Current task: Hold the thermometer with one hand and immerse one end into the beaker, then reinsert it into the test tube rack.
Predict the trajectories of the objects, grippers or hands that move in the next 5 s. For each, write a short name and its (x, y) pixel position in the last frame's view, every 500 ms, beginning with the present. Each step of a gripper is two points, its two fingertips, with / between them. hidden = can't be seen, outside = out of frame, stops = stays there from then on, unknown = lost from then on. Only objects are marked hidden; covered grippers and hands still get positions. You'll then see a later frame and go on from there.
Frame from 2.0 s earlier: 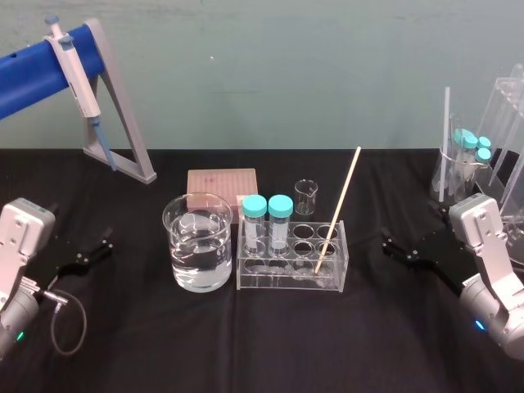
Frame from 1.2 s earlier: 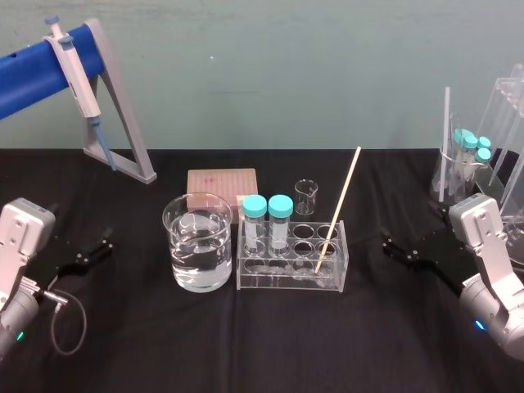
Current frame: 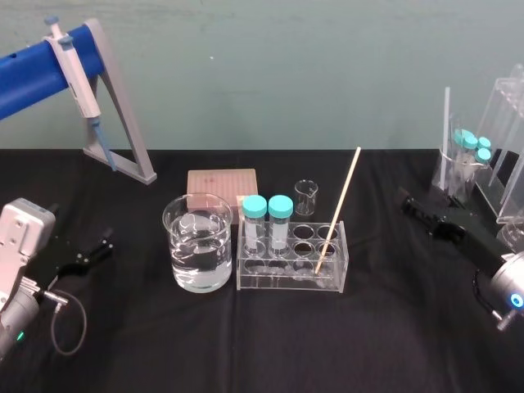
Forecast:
thin wooden stick (thermometer): (337, 210) (337, 210) (337, 210) (337, 210) (337, 210) (337, 210) (337, 210) (337, 209) (338, 200) (338, 168) (337, 136)
robot's right gripper: (396, 187)/(428, 188) (381, 172)/(403, 184) (355, 172)/(380, 180) (335, 171)/(363, 175) (322, 174)/(348, 181) (317, 174)/(339, 180) (322, 177)/(331, 179) (328, 178)/(330, 179) (331, 173)/(333, 174) (338, 153)/(340, 153) (315, 107)/(318, 105)

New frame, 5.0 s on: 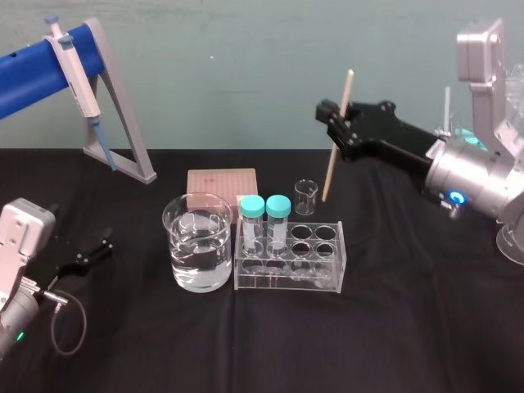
thin wooden stick (thermometer): (337, 136) (279, 104) (226, 115) (197, 151) (192, 171) (196, 183) (199, 191) (198, 192) stops
robot's right gripper: (315, 107)/(318, 105) (259, 55)/(262, 53) (196, 81)/(199, 80) (169, 128)/(172, 126) (164, 146)/(167, 143) (171, 155)/(174, 153) (174, 165)/(177, 163) stops

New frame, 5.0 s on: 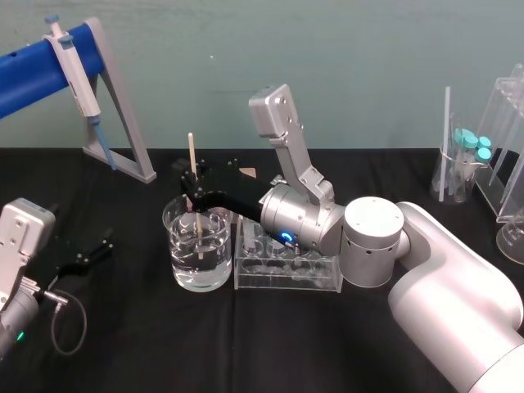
thin wooden stick (thermometer): (196, 195) (196, 195) (196, 195) (196, 195) (196, 195) (196, 195) (196, 195) (196, 195) (197, 186) (224, 143) (270, 99)
robot's right gripper: (172, 167)/(174, 164) (172, 167)/(174, 164) (172, 167)/(174, 164) (172, 167)/(174, 164) (172, 167)/(174, 164) (172, 167)/(174, 164) (172, 167)/(174, 164) (172, 167)/(174, 164) (173, 165)/(176, 163) (176, 122)/(179, 120) (258, 54)/(261, 53)

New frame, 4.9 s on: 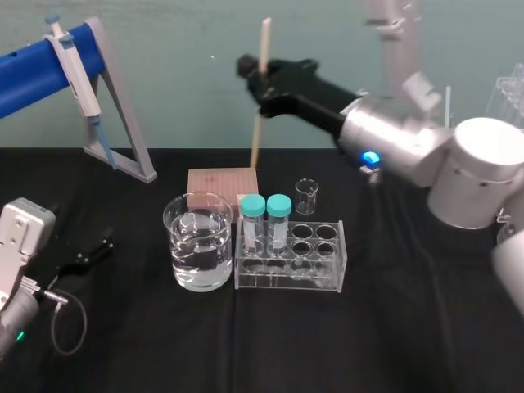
thin wooden stick (thermometer): (260, 93) (308, 120) (346, 144) (344, 159) (333, 160) (328, 169) (327, 179) (326, 192) (325, 198) (318, 208) (316, 210)
robot's right gripper: (234, 64)/(237, 62) (325, 69)/(329, 67) (328, 116)/(331, 115) (329, 129)/(332, 127) (314, 131)/(317, 130) (310, 140)/(313, 139) (308, 150)/(311, 149) (309, 165)/(311, 164) (308, 172)/(311, 171) (301, 175)/(315, 169) (314, 159)/(349, 147)

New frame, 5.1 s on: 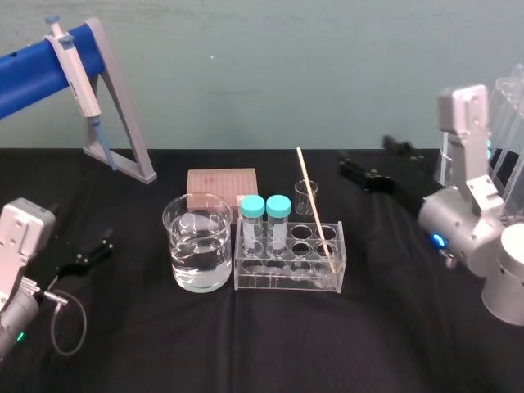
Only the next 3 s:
robot's right gripper: (335, 151)/(376, 140) (378, 192)/(426, 187) (372, 207)/(419, 202) stops

